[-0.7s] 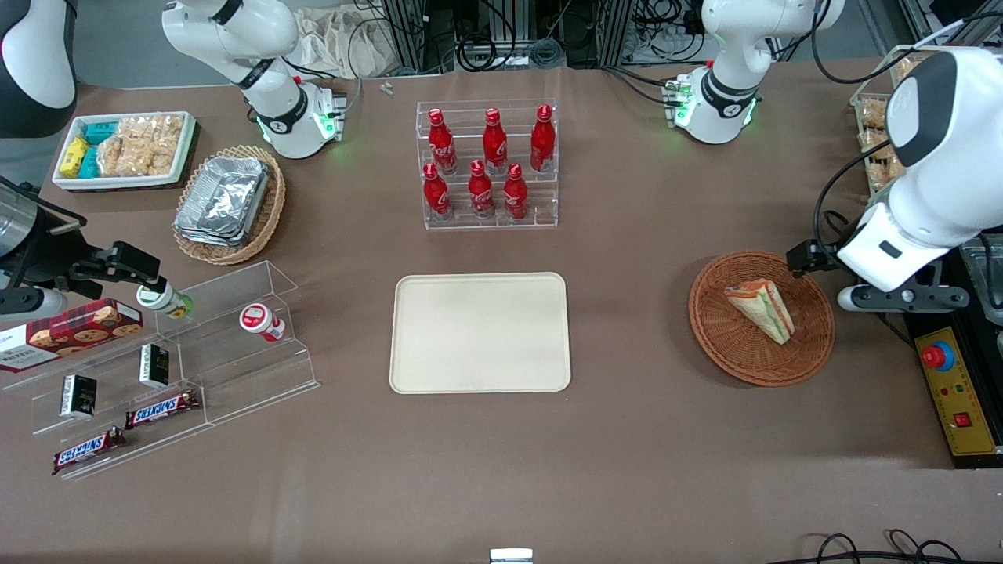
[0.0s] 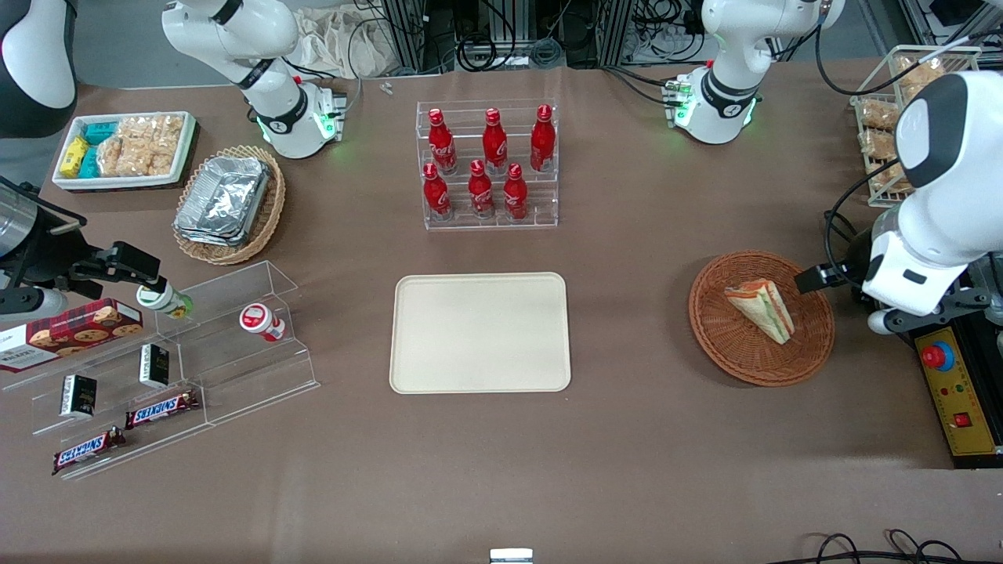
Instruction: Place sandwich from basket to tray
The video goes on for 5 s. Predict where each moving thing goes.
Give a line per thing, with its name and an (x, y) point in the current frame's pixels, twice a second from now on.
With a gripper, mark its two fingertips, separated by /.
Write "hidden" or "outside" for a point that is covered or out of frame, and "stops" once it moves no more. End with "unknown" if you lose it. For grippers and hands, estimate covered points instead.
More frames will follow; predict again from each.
wrapped triangular sandwich: (762, 309) (762, 309) (762, 309) (762, 309) (762, 309) (755, 308) (742, 305) (729, 303) (689, 311) (622, 328) (556, 345)
right gripper: (882, 312)/(909, 307) (840, 314)/(863, 306) (806, 315)/(826, 305) (796, 316)/(814, 304) (787, 316)/(802, 303) (770, 314)/(787, 303) (746, 309)/(770, 303) (722, 303)/(753, 304) (677, 310)/(710, 313) (611, 330)/(640, 331) (544, 349)/(570, 350)

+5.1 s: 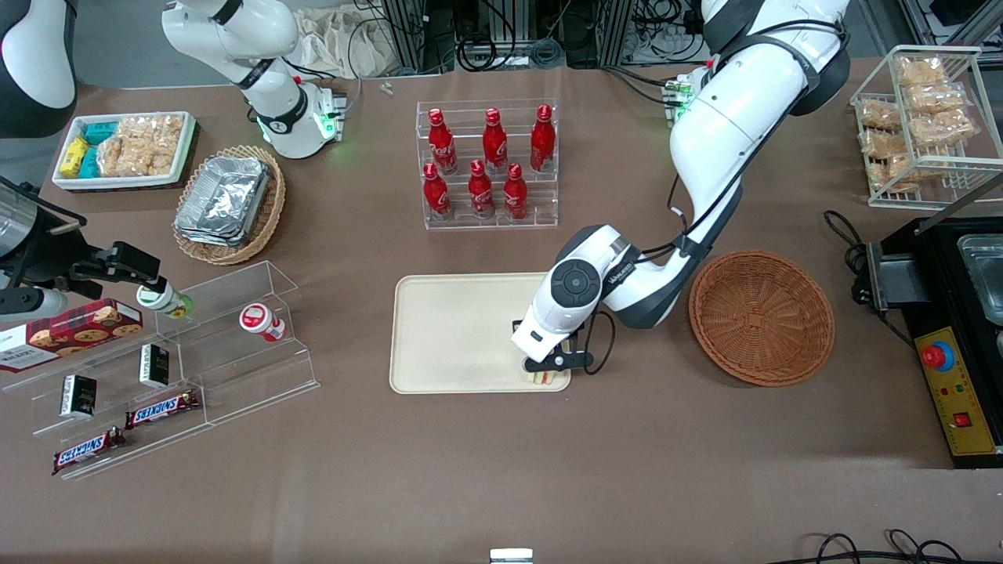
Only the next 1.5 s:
right gripper: (528, 354)/(553, 354) (531, 360)/(562, 360) (680, 362)/(714, 362) (841, 316)/(874, 319)

